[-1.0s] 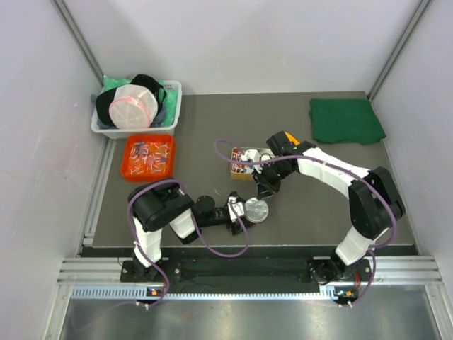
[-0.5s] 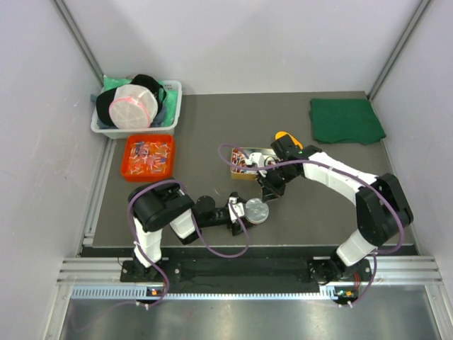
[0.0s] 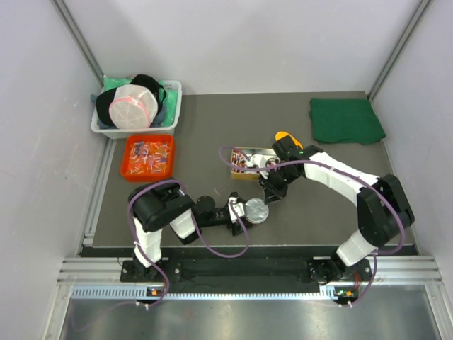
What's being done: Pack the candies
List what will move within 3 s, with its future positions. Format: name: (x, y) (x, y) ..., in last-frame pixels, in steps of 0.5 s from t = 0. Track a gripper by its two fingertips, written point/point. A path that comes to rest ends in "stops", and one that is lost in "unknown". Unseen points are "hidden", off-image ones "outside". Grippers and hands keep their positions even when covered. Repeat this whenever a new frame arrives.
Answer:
round jar with silver lid: (256, 212) (256, 205) (256, 203) (256, 202) (257, 205) stops
robot's left gripper: (251, 203)/(255, 224) (249, 197)/(255, 217) (250, 194)/(257, 217) (248, 192)/(255, 215) (243, 197)/(244, 222) (203, 151)/(217, 171) (116, 93)/(144, 101)
robot's right gripper: (265, 204)/(265, 203) (273, 221)/(273, 221) (281, 202)/(281, 201) (282, 197)/(292, 181) (287, 184)/(301, 167) (306, 165)/(328, 148) (348, 123)/(383, 116)

